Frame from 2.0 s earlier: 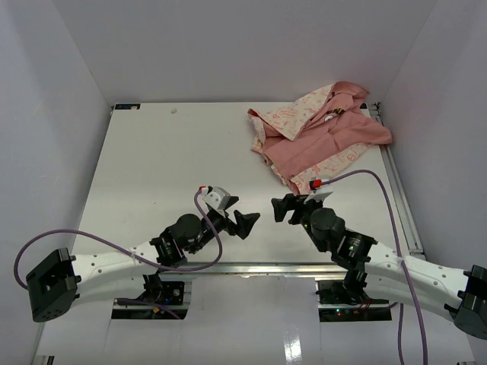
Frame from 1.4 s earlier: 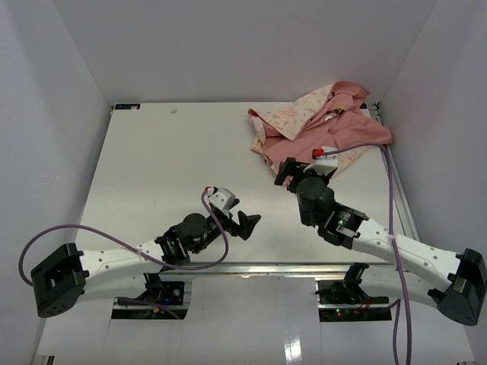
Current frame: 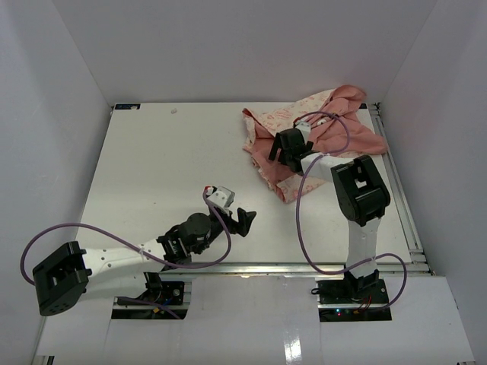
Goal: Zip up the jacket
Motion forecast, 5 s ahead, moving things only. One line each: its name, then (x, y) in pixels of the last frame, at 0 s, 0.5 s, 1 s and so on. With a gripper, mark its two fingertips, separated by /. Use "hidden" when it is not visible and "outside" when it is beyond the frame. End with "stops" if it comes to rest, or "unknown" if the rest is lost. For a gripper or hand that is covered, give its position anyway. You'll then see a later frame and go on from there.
pink jacket with patterned lining: (310, 141) (285, 164) (284, 167) (284, 167) (284, 167) (284, 167) (285, 168) (285, 168) (284, 167) (282, 164) (281, 161)
robot's left gripper: (233, 198)/(255, 211) (222, 193)/(246, 201) (240, 200)/(260, 212) (271, 210)/(284, 221) (278, 214)/(289, 223) (287, 222)/(290, 225) (289, 223)/(296, 229) (289, 222)/(296, 228) (299, 229)/(299, 229) (285, 197)/(285, 197) (280, 190)/(280, 190)
robot's right gripper: (274, 155)/(294, 161) (259, 194)/(281, 192) (271, 183)/(294, 184) (292, 188)/(315, 192) (302, 184)/(324, 190) (301, 187)/(322, 192) (299, 188)/(321, 193) (299, 187)/(321, 192) (296, 185)/(317, 189) (282, 199)/(300, 197) (267, 211)/(282, 208)

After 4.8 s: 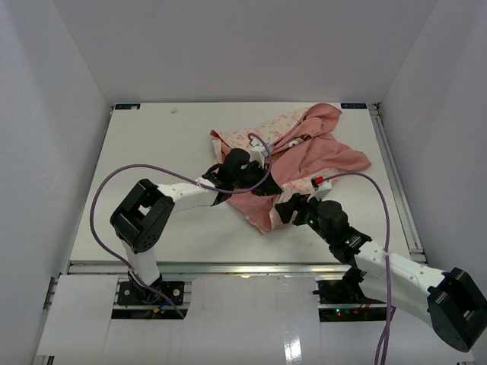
robot's left gripper: (281, 190)/(281, 190) (276, 196)/(276, 196) (276, 202)/(276, 202) (276, 206)/(276, 206) (278, 207)/(278, 207) (274, 204)/(274, 204) (274, 206)/(274, 206) (268, 208)/(272, 211) (269, 210)/(269, 210) (270, 208)/(270, 208) (273, 201)/(273, 201)
robot's right gripper: (275, 205)/(290, 203) (274, 213)/(287, 213) (279, 211)/(293, 210) (269, 213)/(281, 208) (266, 216)/(276, 210) (268, 219)/(276, 213) (269, 219)/(271, 218) (270, 215)/(270, 215) (271, 216)/(271, 216) (269, 211)/(271, 210) (281, 195)/(282, 195)

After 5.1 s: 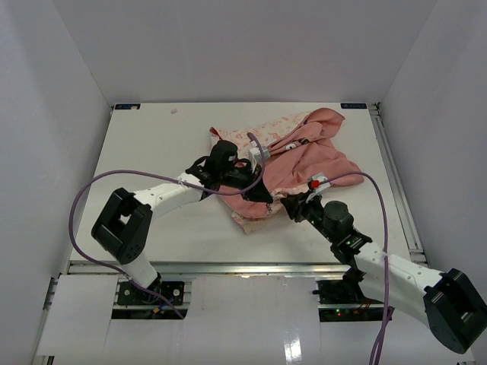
pink jacket with patterned lining: (278, 161) (277, 161) (276, 161) (268, 163) (249, 166) (246, 163) (246, 164) (246, 165) stops
robot's left gripper: (272, 199)/(272, 199) (263, 195)/(263, 195) (251, 193)/(251, 193) (242, 207)/(242, 207) (256, 218)/(256, 218) (263, 201)/(263, 201) (267, 194)/(267, 194) (267, 196)/(267, 196) (267, 201)/(267, 201) (266, 206)/(266, 206) (265, 207)/(265, 207)
robot's right gripper: (282, 198)/(287, 196) (299, 197)/(309, 199) (320, 199)/(329, 205) (316, 181)/(324, 187) (289, 149)/(297, 151) (293, 155)/(303, 156) (281, 191)/(288, 186) (270, 200)/(274, 194) (264, 208)/(269, 199) (263, 212)/(268, 202) (261, 214)/(264, 205)

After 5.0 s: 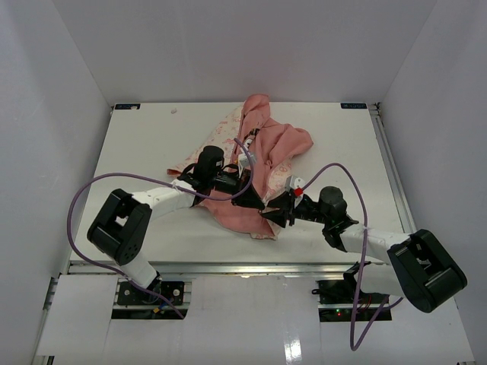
robot's left gripper: (265, 207)/(265, 207) (264, 206)/(264, 206) (264, 204)/(264, 207) (262, 207)/(262, 207) (261, 206)/(261, 206) (261, 207)/(261, 207) (260, 207)/(260, 207) (258, 196)/(261, 201) (245, 166)/(252, 169) (222, 164)/(233, 165) (214, 176)/(226, 177)
robot's right gripper: (261, 214)/(263, 205) (260, 209)/(260, 209) (259, 211)/(259, 211) (258, 214)/(260, 208) (258, 210)/(259, 202) (256, 212)/(257, 206) (255, 211)/(255, 211) (257, 211)/(257, 211) (260, 216)/(260, 216) (265, 211)/(265, 211) (267, 214)/(267, 214)

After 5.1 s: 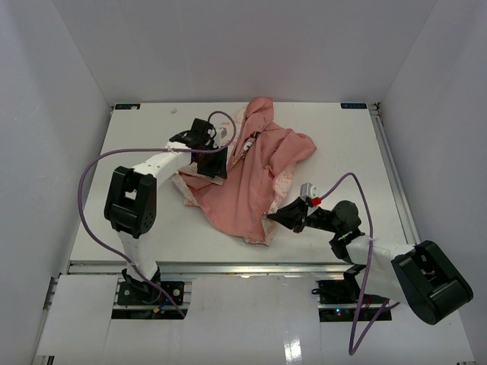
robot's left gripper: (214, 176)/(226, 177) (216, 181)/(226, 183) (219, 179)/(225, 180) (214, 179)/(224, 180) (214, 174)/(225, 175) (216, 180)/(224, 181) (220, 181)/(221, 181) (221, 180)/(221, 180) (219, 175)/(221, 175) (220, 175)/(220, 175) (235, 170)/(235, 170)

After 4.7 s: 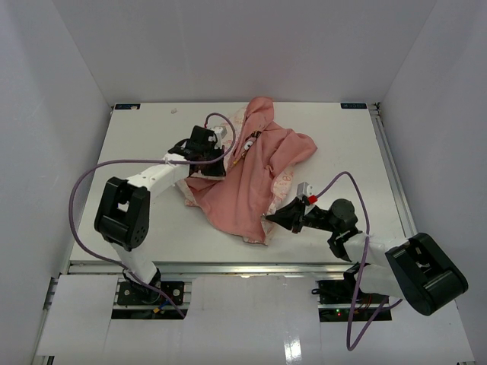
pink jacket with patterned lining: (246, 171) (248, 173) (250, 175) (249, 177) (248, 179) (248, 182) stops
robot's left gripper: (225, 173)/(225, 173) (239, 173)/(239, 173) (242, 181)/(242, 181) (243, 183)/(243, 183) (243, 187)/(243, 187) (244, 191)/(244, 191) (245, 196)/(245, 196) (245, 197)/(245, 197) stops
robot's right gripper: (266, 216)/(266, 216) (261, 208)/(261, 208) (254, 201)/(254, 201) (252, 200)/(252, 200) (251, 200)/(251, 200) (250, 202)/(250, 202) stops

